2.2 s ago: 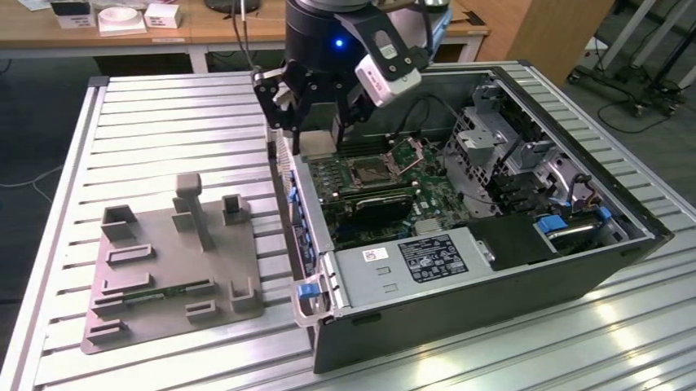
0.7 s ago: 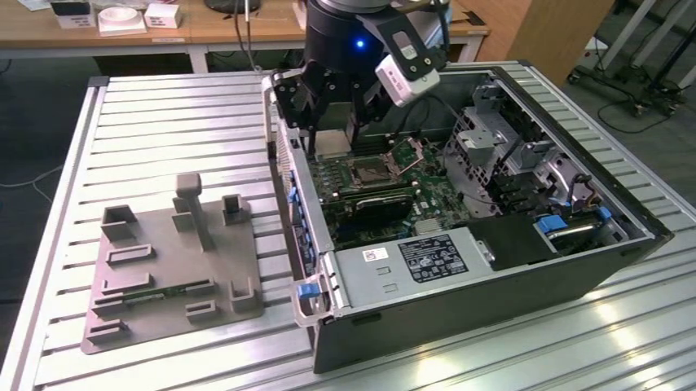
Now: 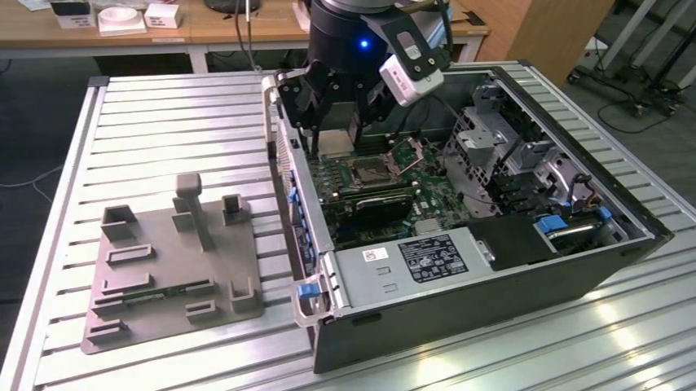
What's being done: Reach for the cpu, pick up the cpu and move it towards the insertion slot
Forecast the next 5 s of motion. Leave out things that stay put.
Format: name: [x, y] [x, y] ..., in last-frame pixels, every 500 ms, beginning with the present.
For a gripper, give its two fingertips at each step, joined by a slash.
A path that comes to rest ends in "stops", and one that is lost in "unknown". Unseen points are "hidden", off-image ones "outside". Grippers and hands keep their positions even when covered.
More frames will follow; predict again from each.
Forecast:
square silver CPU: [334, 142] [334, 142] [336, 141] [339, 140] [342, 139] [345, 139] [347, 138] [349, 137] stops
gripper: [374, 191]/[341, 195] [374, 191]/[341, 195] [375, 190]/[342, 194] [378, 188]/[346, 192] [381, 187]/[349, 191] [383, 186]/[351, 190] stops

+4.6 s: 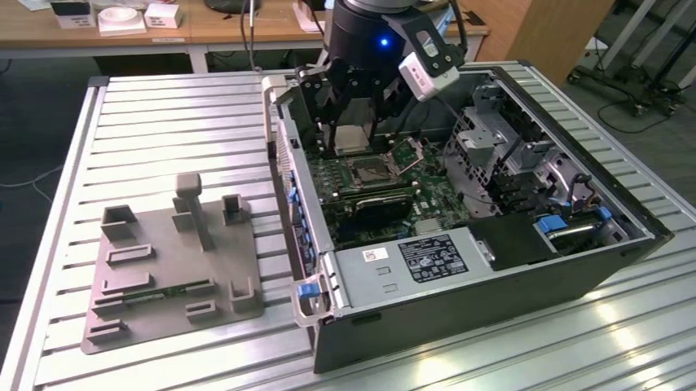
square silver CPU: [351, 138] [354, 138] [356, 137] [358, 136] [359, 134] [360, 132] [362, 130] [367, 128] [367, 125] [367, 122] [365, 118]
gripper: [387, 184]/[356, 188] [387, 185]/[356, 188] [390, 184]/[359, 188] [394, 183]/[363, 187] [393, 181]/[363, 185] [393, 178]/[363, 181] [397, 176]/[367, 179] [401, 174]/[371, 177] [401, 170]/[372, 174] [399, 165]/[370, 168] [399, 162]/[370, 165]

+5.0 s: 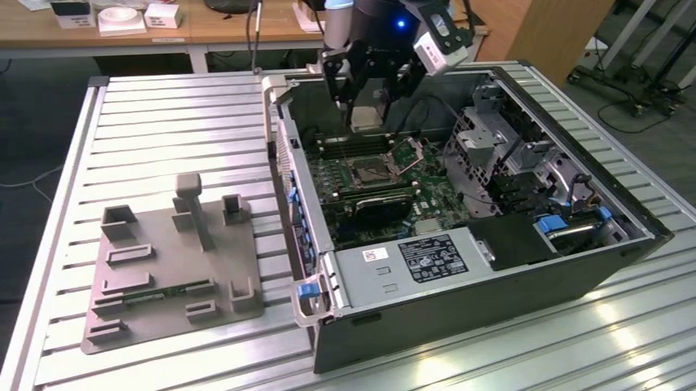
square silver CPU: [365, 118] [367, 117] [368, 116] [370, 115] [373, 113] [379, 111] [385, 109] [386, 105] [384, 101] stops
gripper: [399, 162]/[370, 165] [403, 158]/[374, 161] [404, 157]/[375, 160] [404, 157]/[375, 160] [404, 157]/[375, 160] [410, 155]/[382, 158] [417, 152]/[390, 155] [416, 147]/[390, 150] [414, 142]/[388, 145] stops

